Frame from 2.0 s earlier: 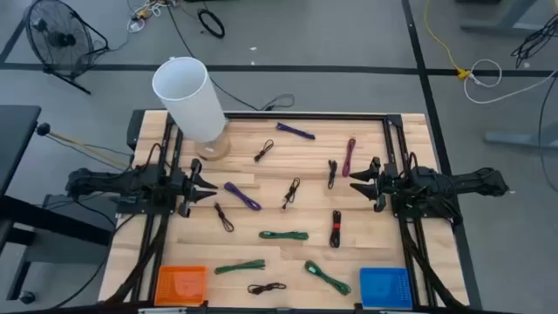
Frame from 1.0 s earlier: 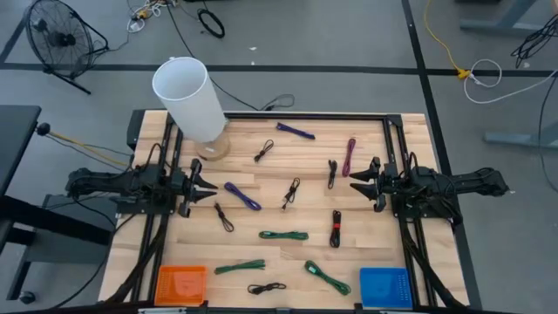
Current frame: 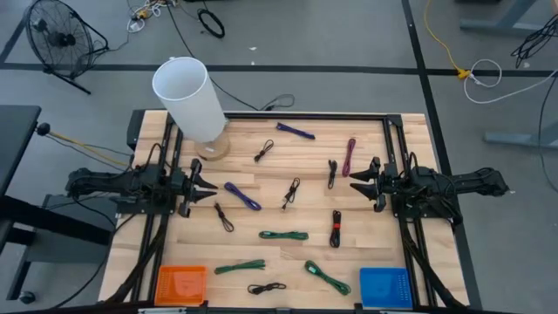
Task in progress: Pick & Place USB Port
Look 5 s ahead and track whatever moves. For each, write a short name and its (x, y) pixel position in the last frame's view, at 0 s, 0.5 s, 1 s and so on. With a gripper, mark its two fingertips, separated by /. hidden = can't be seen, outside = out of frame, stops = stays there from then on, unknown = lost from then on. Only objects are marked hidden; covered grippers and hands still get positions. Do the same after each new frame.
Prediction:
maroon coiled cable: (349, 157) (349, 157) (349, 157) (349, 157) (349, 157) (349, 157) (349, 157) (349, 157) (347, 155) (332, 138) (302, 161)
robot's left gripper: (218, 189)/(217, 194) (218, 189)/(217, 194) (217, 183)/(216, 188) (216, 177)/(215, 182) (216, 177)/(216, 182) (217, 177)/(216, 182) (217, 178)/(216, 182) (217, 178)/(216, 182) (217, 178)/(216, 182) (215, 176)/(215, 181) (209, 178)/(208, 182)
robot's right gripper: (350, 184)/(349, 176) (350, 184)/(349, 176) (357, 158)/(360, 151) (377, 131)/(383, 126) (350, 146)/(359, 142) (344, 156)/(357, 152) (343, 161)/(357, 157) (341, 165)/(354, 161) (348, 164)/(349, 163) (338, 143)/(339, 143) (304, 174)/(305, 174)

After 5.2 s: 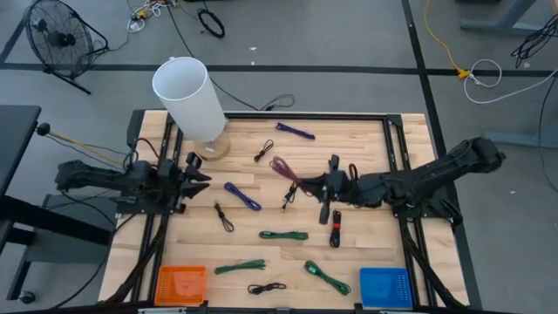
maroon coiled cable: (289, 174) (276, 185) (276, 186) (277, 186) (277, 187) (258, 196) (218, 224) (182, 256) (179, 266) (186, 274) (191, 277)
robot's left gripper: (213, 180)/(212, 185) (249, 178)/(247, 190) (276, 184)/(274, 197) (278, 181)/(276, 194) (278, 186)/(277, 187) (266, 191)/(266, 192) (205, 230)/(204, 231) (183, 254)/(183, 255) (182, 265)/(182, 266) (182, 268)/(182, 272) (187, 266)/(186, 269)
robot's right gripper: (296, 184)/(297, 184) (285, 193)/(285, 192) (287, 194)/(287, 193) (287, 194)/(287, 193) (287, 194)/(287, 193) (289, 190)/(291, 183) (292, 182)/(297, 172) (291, 178)/(297, 168) (291, 174)/(297, 165) stops

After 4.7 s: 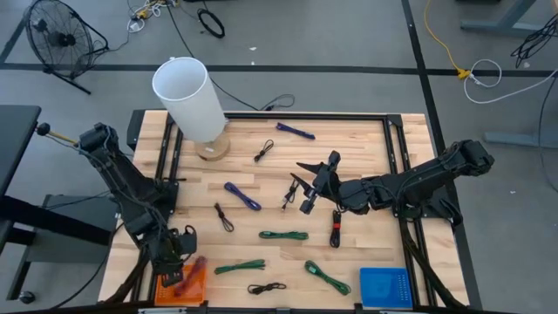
purple coiled cable: (242, 196) (242, 196) (242, 196) (242, 196) (242, 196) (243, 197) (234, 202) (216, 207) (194, 234) (190, 255) (191, 267)
robot's left gripper: (180, 269)/(181, 273) (199, 255)/(199, 257) (224, 196)/(224, 197) (235, 182)/(235, 186) (242, 186)/(241, 195) (242, 191)/(240, 201) (234, 201)/(234, 201) (215, 203)/(215, 204) (187, 239)/(187, 240) (184, 262)/(184, 262) (184, 275)/(184, 275)

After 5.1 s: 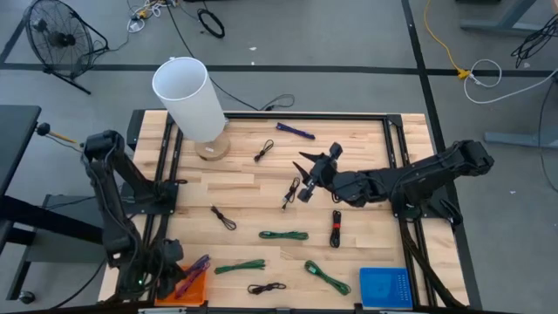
purple coiled cable: (191, 270) (187, 275) (187, 275) (188, 280) stops
black USB cable: (224, 219) (224, 219) (224, 219) (224, 219) (224, 219) (224, 219) (224, 219) (224, 219) (224, 219) (227, 219) (240, 218)
robot's left gripper: (184, 278)/(184, 279) (179, 284)/(179, 285) (177, 284)/(178, 286) (179, 279)/(180, 284) (192, 221)/(192, 225) (216, 207)/(216, 211) (221, 212)/(221, 217) (222, 209)/(220, 220) (222, 211)/(221, 222) (222, 219)/(222, 220) (237, 215)/(237, 216)

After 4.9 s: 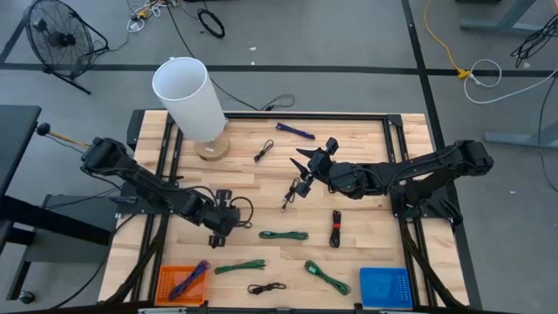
black USB cable: (236, 222) (254, 203) (251, 180) (269, 181) (279, 183) (284, 183) (308, 185) (353, 232) (383, 273) (384, 283) (382, 285)
robot's left gripper: (235, 219)/(235, 220) (252, 197)/(252, 198) (258, 178)/(258, 180) (274, 179)/(274, 181) (280, 181)/(280, 183) (282, 180)/(282, 185) (279, 178)/(279, 183) (274, 179)/(274, 184) stops
robot's right gripper: (291, 158)/(296, 150) (289, 161)/(295, 152) (282, 172)/(286, 162) (280, 190)/(282, 178) (280, 193)/(281, 177) (282, 181)/(282, 180) (301, 180)/(301, 180) (359, 232)/(359, 232) (377, 265)/(377, 265) (386, 276)/(386, 276) (384, 273)/(386, 272)

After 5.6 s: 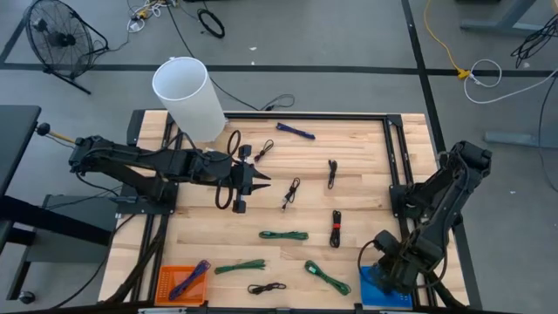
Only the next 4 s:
small black USB cable: (332, 174) (332, 174) (332, 174) (332, 174) (332, 174) (332, 175) (332, 177) (339, 193) (364, 237)
robot's right gripper: (384, 267)/(388, 264) (369, 230)/(373, 227) (343, 192)/(347, 189) (328, 170)/(336, 166) (325, 175)/(336, 169) (328, 180)/(336, 176) (334, 178)/(335, 178) (344, 195)/(344, 195) (368, 245)/(369, 244)

